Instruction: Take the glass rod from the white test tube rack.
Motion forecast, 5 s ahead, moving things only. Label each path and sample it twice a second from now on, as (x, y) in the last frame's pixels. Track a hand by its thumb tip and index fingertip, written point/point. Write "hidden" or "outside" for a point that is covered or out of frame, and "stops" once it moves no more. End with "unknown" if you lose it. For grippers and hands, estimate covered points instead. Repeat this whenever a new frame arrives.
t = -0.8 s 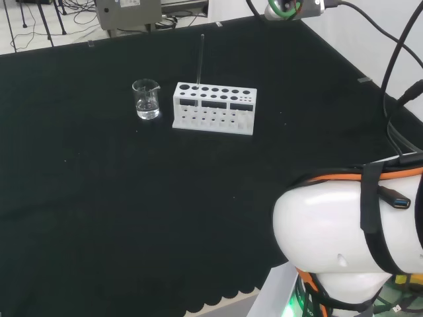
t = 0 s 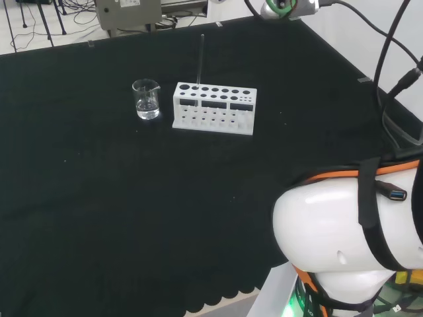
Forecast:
white and black robot hand: outside outside outside outside outside (191, 9)/(185, 3) (195, 21)/(189, 15) (197, 28)/(191, 23) (195, 35)/(190, 30) (198, 42)/(193, 36) (198, 47)/(193, 42)

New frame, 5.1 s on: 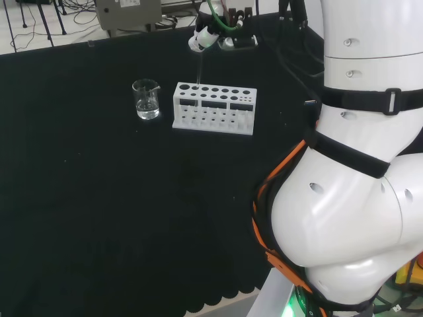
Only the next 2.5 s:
clear glass rod: (199, 78) (198, 77) (197, 70) (195, 57) (194, 45) (190, 39)
white and black robot hand: (198, 48)/(193, 44) (201, 48)/(196, 45) (201, 42)/(196, 39) (199, 32)/(194, 29) (198, 22)/(192, 18) (194, 16)/(189, 13)

